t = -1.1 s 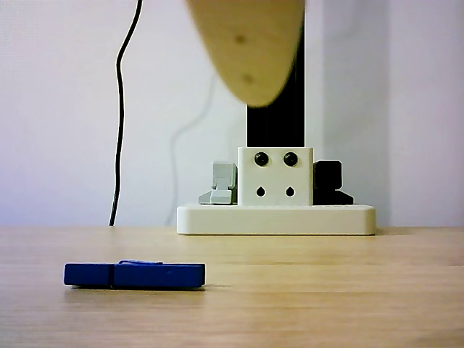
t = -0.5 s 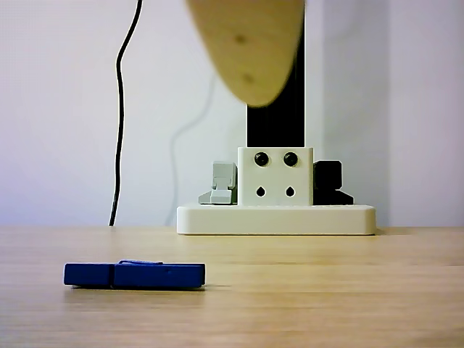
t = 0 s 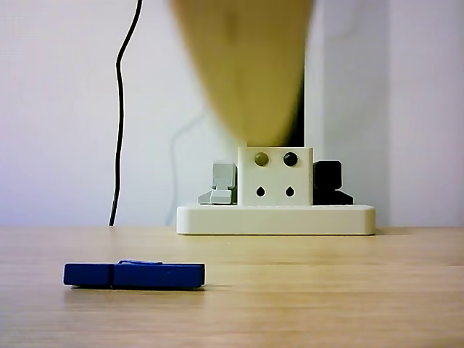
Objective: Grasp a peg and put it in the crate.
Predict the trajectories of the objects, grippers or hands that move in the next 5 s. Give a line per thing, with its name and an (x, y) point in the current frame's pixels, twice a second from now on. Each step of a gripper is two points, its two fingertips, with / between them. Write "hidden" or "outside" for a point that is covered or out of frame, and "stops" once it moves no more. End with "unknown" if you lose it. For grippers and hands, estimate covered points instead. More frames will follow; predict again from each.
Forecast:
blue clothes peg: (135, 276) (187, 274) (284, 273) (275, 273) (265, 274) (259, 244) (266, 98) (265, 20) (267, 87) (268, 147) (270, 207)
white robot gripper: (260, 156)/(258, 145) (258, 136)/(259, 128) (256, 183)/(261, 170) (256, 222)/(261, 210) (256, 260)/(261, 249) (263, 261)/(259, 250) (291, 115)/(251, 101) (293, 30)/(253, 19) (289, 88)/(252, 75) (289, 107)/(257, 95) (289, 125)/(262, 115)

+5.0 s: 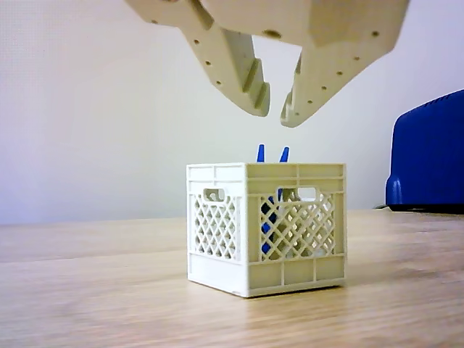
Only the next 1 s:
blue clothes peg: (270, 207) (378, 210) hidden
white robot gripper: (289, 125)/(262, 115) (289, 38)/(268, 22) outside

